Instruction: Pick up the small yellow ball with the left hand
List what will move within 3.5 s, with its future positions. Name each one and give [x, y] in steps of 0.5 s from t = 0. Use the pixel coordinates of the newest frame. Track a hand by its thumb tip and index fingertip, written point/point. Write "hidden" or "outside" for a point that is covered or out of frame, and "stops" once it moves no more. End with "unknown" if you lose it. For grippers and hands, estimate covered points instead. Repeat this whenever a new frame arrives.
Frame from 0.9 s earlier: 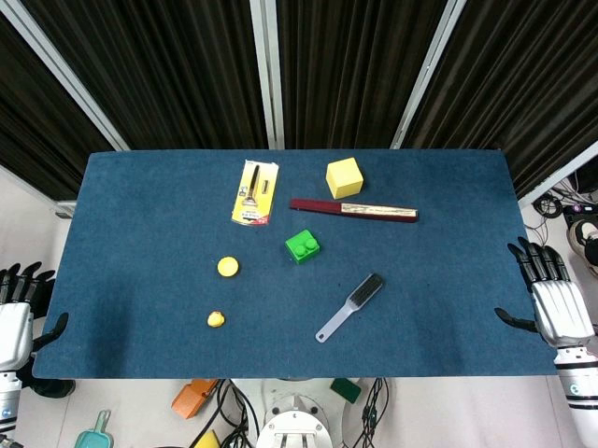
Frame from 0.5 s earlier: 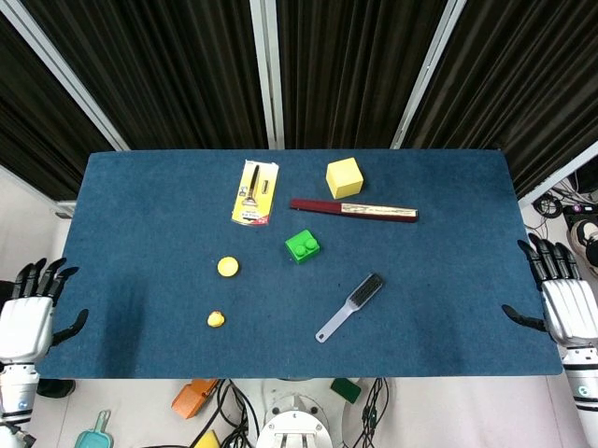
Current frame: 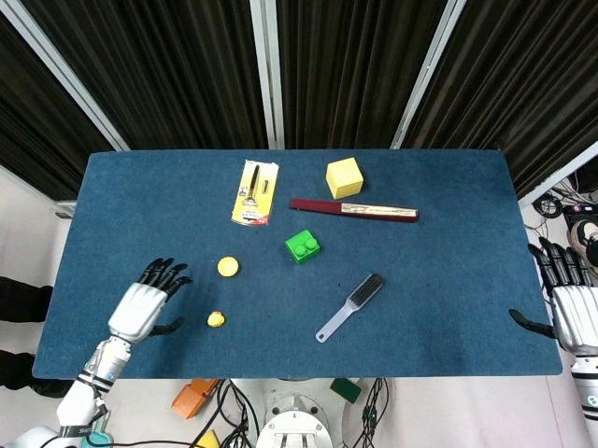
small yellow ball-like toy: [216, 319] [216, 319] [216, 319] [215, 305] [232, 275] [232, 264] stops
left robot hand: [181, 320]/[192, 280] [206, 326]/[215, 299] [210, 329]/[217, 307] [211, 314]/[215, 296] [228, 283]/[231, 265] [229, 273]/[232, 256] [227, 272]/[231, 255] [200, 257]/[205, 230]

